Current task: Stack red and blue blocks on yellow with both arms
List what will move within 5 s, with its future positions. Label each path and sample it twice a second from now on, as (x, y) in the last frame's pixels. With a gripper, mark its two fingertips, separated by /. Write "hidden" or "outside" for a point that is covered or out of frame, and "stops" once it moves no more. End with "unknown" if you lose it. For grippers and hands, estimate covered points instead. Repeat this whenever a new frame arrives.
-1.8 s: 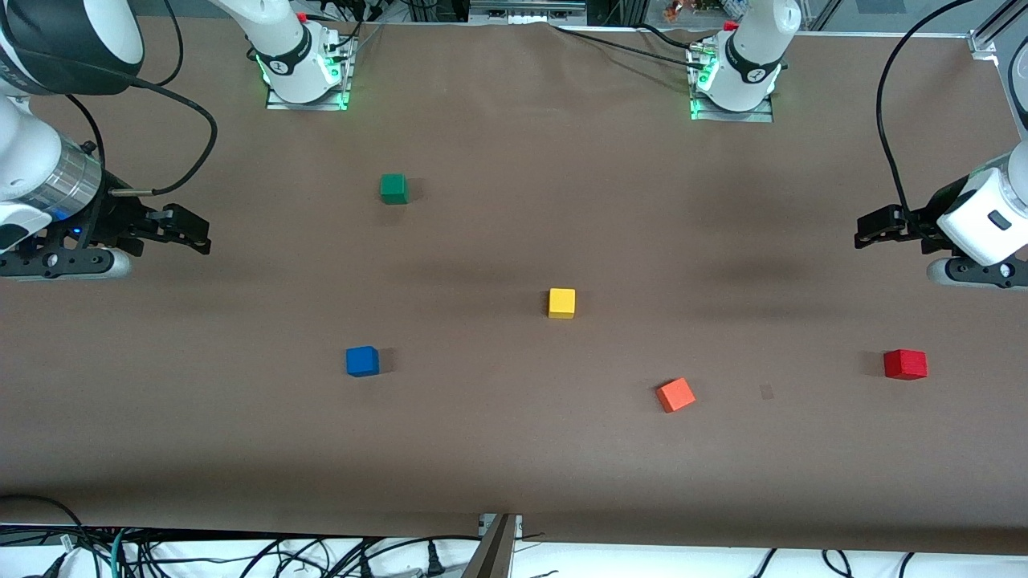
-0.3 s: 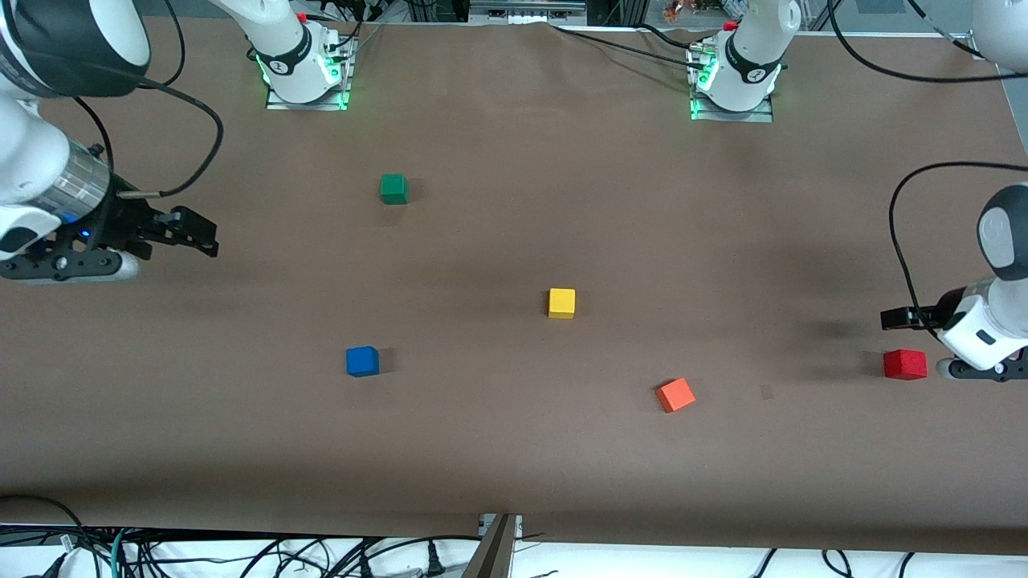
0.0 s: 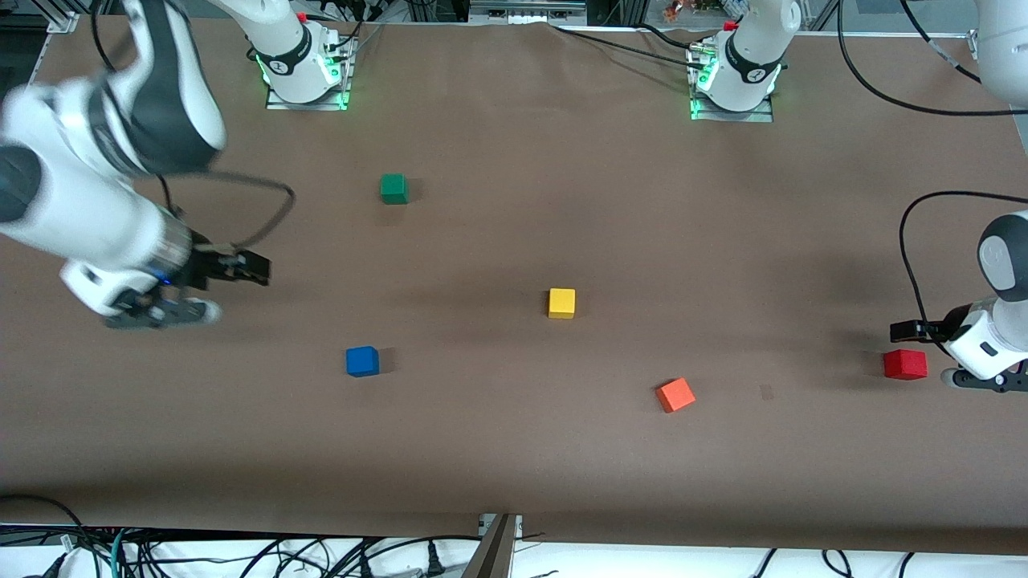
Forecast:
red block: (904, 364) (904, 364) (904, 364) (903, 364) (893, 382) (789, 380) hidden hidden (570, 301) stops
blue block: (363, 361) (363, 361) (363, 361) (363, 361) (360, 363) (340, 356) (310, 339) (286, 325) (284, 327) (288, 325) (316, 320)
robot's left gripper: (894, 336)/(946, 339) (895, 352)/(943, 361) (887, 358)/(933, 367) (889, 356)/(924, 364) (887, 371)/(913, 377) (776, 376)/(803, 382) (630, 326)/(657, 333) (559, 293)/(586, 300) (553, 292)/(578, 299) stops
robot's right gripper: (205, 285)/(261, 281) (290, 325)/(338, 321) (323, 348)/(367, 345) (339, 356)/(379, 353) (348, 361)/(373, 358) (326, 353)/(353, 351) (295, 326)/(325, 323) (265, 322)/(295, 319) (267, 323)/(298, 320) (270, 322)/(301, 319) (279, 320)/(309, 318)

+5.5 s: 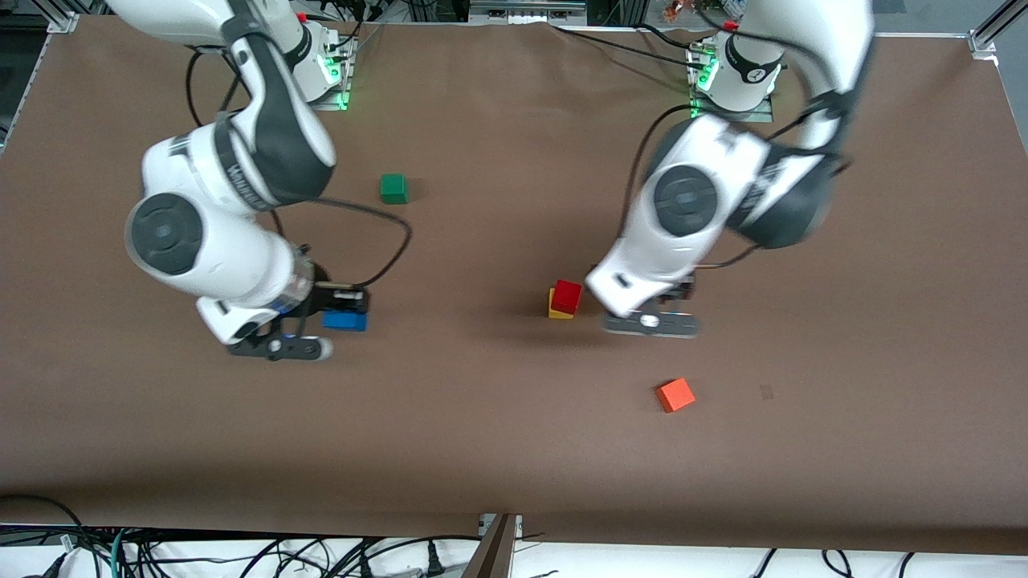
blue block: (345, 315) (485, 291) (557, 285) (566, 290) stops
robot's left gripper: (610, 295)/(664, 297) (761, 316)/(824, 317) (880, 283)/(945, 283) (879, 246)/(942, 244) (872, 245)/(934, 244) stops
robot's right gripper: (334, 307)/(365, 309) (470, 285)/(499, 292) (546, 278)/(572, 287) (558, 278)/(583, 286) (558, 279)/(583, 287) (557, 283)/(585, 291) (547, 281)/(591, 293) (482, 284)/(529, 305) (326, 273)/(379, 291) (190, 223)/(245, 227) (153, 219)/(211, 216)

